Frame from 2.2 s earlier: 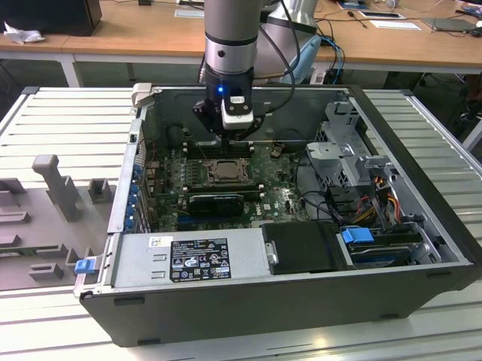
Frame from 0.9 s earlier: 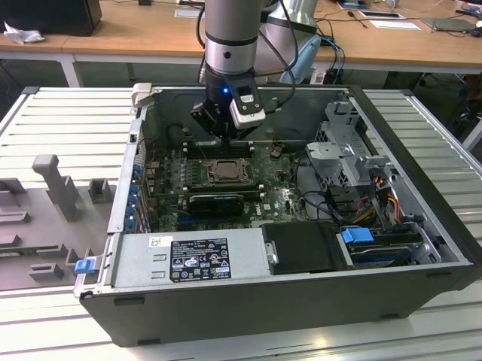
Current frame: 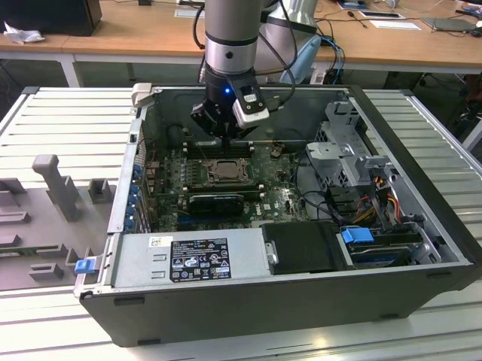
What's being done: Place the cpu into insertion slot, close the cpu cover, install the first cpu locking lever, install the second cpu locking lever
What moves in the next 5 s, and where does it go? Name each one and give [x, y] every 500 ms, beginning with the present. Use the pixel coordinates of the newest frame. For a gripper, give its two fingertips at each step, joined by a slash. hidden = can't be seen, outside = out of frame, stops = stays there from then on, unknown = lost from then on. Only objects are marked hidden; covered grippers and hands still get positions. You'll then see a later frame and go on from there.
gripper: [226, 152]/[225, 152] [226, 152]/[225, 152] [225, 152]/[225, 152] [225, 152]/[225, 152] [225, 152]/[225, 152] [225, 152]/[224, 152] [222, 152]/[222, 152] [222, 152]/[221, 152] [221, 152]/[221, 152] [214, 153]/[214, 153] [201, 153]/[201, 153]

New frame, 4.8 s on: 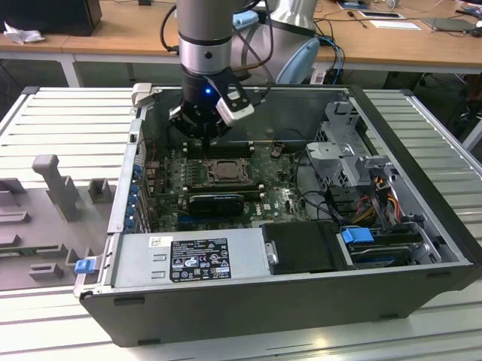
metal cpu locking lever: [203, 152] [203, 152] [203, 152] [203, 152] [204, 152] [205, 152] [206, 152] [211, 152] [216, 152] [220, 152] [223, 153]
gripper: [206, 153]/[205, 153] [197, 153]/[196, 153] [191, 150]/[191, 150] [189, 145]/[189, 145] [192, 143]/[192, 143] [195, 143]/[195, 143] [200, 143]/[199, 143] [202, 143]/[201, 143] [206, 143]/[206, 143] [211, 144]/[211, 144] [215, 145]/[215, 145]

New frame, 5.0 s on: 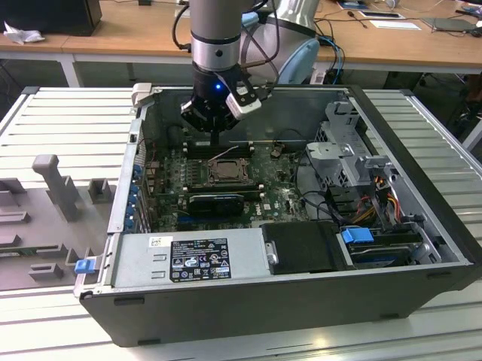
gripper: [215, 145]/[215, 145] [220, 149]/[219, 149] [224, 149]/[224, 149] [228, 149]/[228, 149] [230, 152]/[229, 152] [232, 152]/[232, 152] [233, 155]/[232, 155] stops

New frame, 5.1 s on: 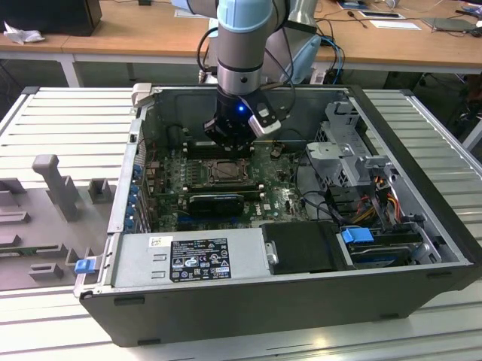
gripper: [233, 159]/[233, 159] [233, 157]/[233, 157] [233, 152]/[233, 152] [233, 152]/[233, 152] [234, 153]/[233, 153] [234, 154]/[234, 154] [234, 151]/[234, 151] [235, 150]/[234, 150] [235, 152]/[235, 152] [235, 152]/[235, 152] [236, 147]/[236, 148]

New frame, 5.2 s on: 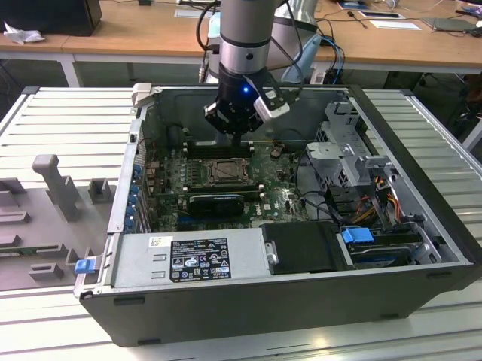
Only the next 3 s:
gripper: [236, 147]/[236, 147] [236, 149]/[236, 149] [237, 154]/[236, 154] [237, 160]/[236, 160] [237, 167]/[236, 167] [236, 173]/[235, 173] [233, 176]/[233, 176]

